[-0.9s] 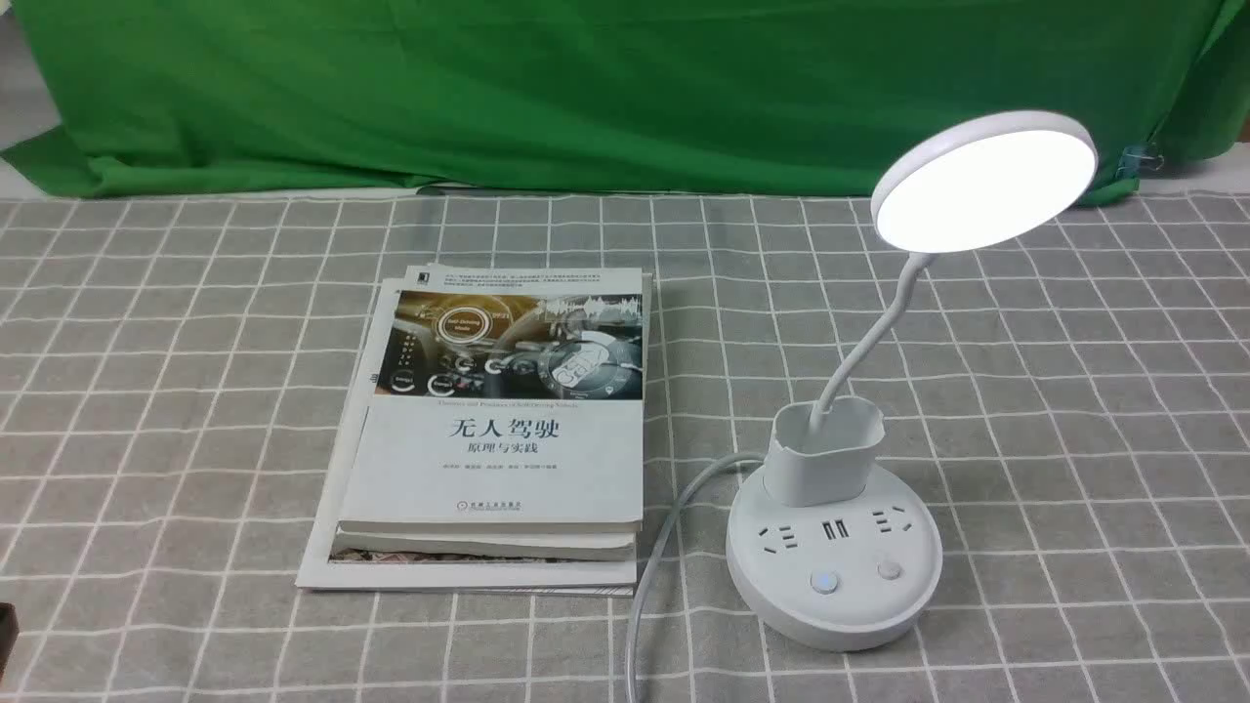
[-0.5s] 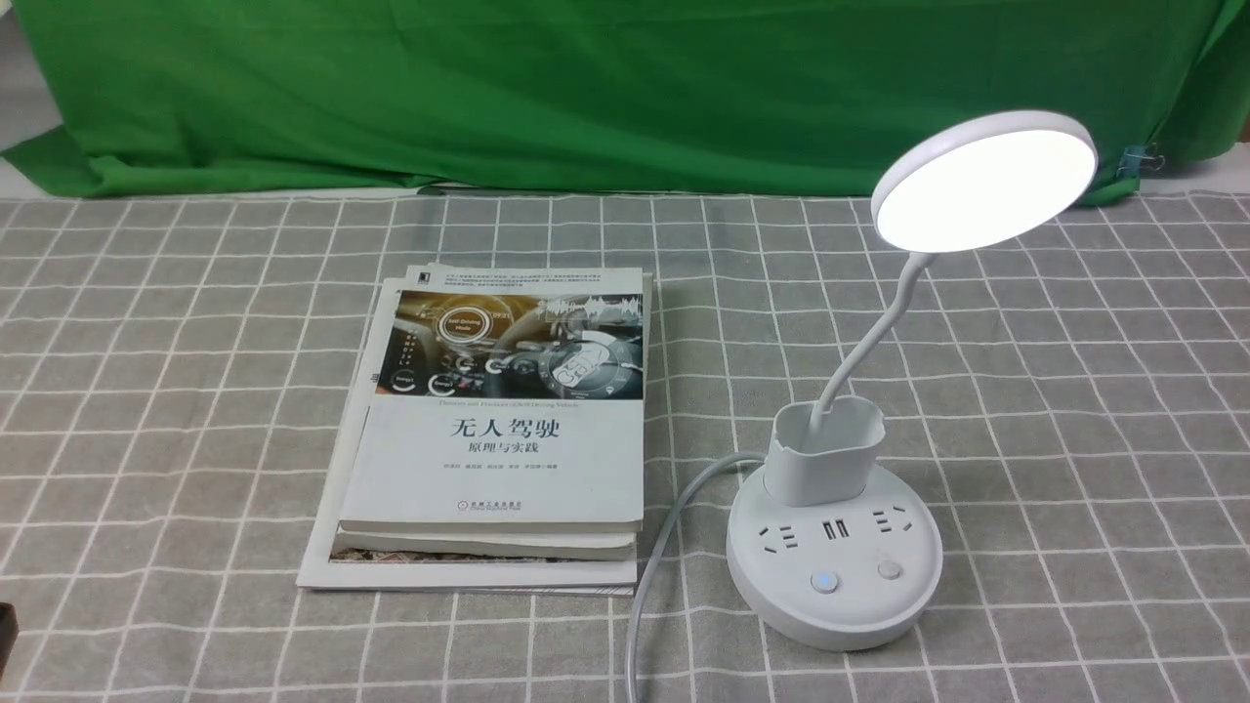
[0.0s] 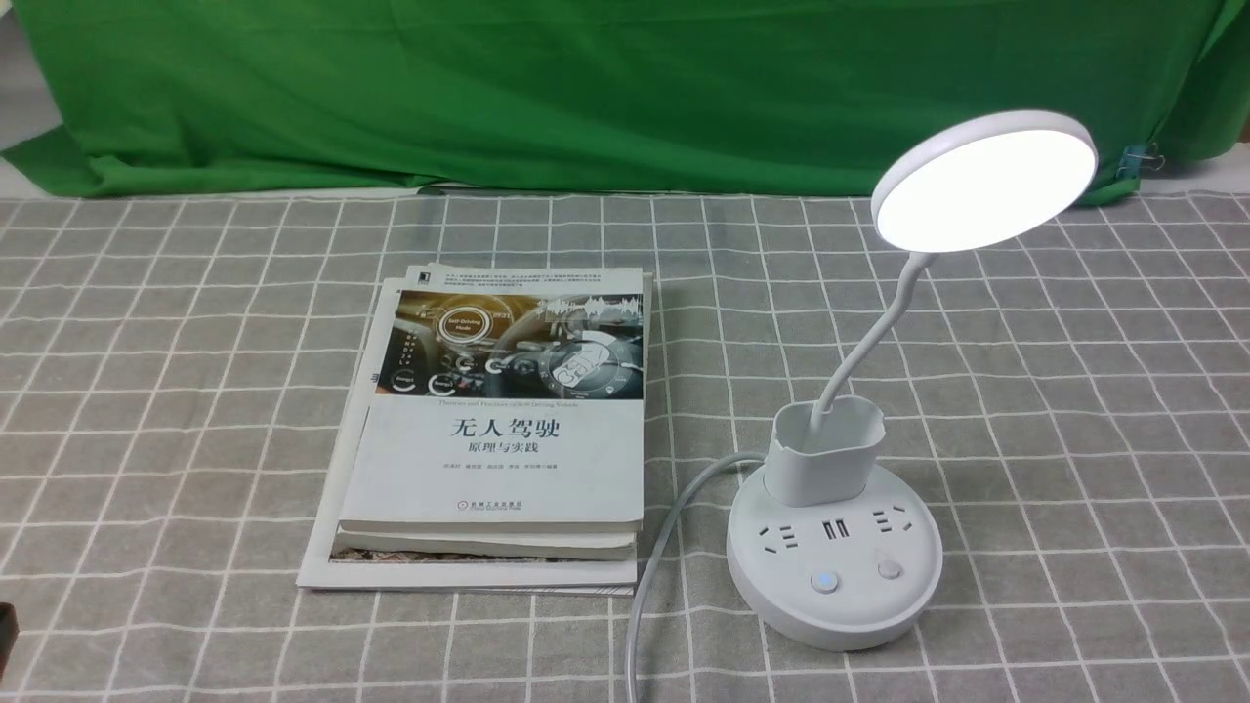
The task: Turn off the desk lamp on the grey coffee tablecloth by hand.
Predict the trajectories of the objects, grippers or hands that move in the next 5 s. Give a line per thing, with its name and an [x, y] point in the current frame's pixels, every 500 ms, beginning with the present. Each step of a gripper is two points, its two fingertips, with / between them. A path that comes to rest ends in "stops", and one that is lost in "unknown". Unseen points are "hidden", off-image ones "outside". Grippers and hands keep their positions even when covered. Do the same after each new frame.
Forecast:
robot's right gripper: outside outside outside outside [1244, 556]/outside [1165, 598]/[1171, 599] [1121, 573]/[1127, 573] [1018, 552]/[1026, 551] [887, 543]/[895, 540] [882, 563]/[890, 560] [881, 560]/[888, 557]

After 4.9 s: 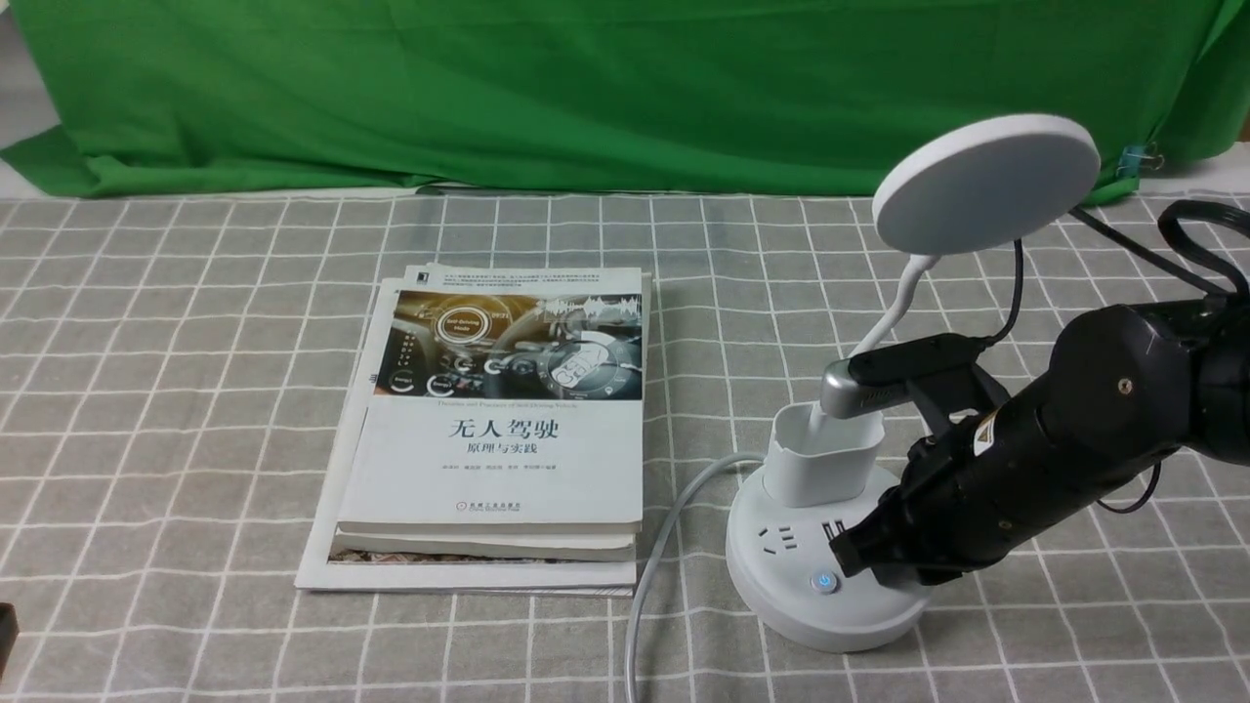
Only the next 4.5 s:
robot's right gripper: [880, 565]/[887, 562] [882, 521]/[889, 519] [876, 556]/[883, 554] [887, 514]/[894, 512] [1114, 479]/[1119, 479] outside outside outside outside outside

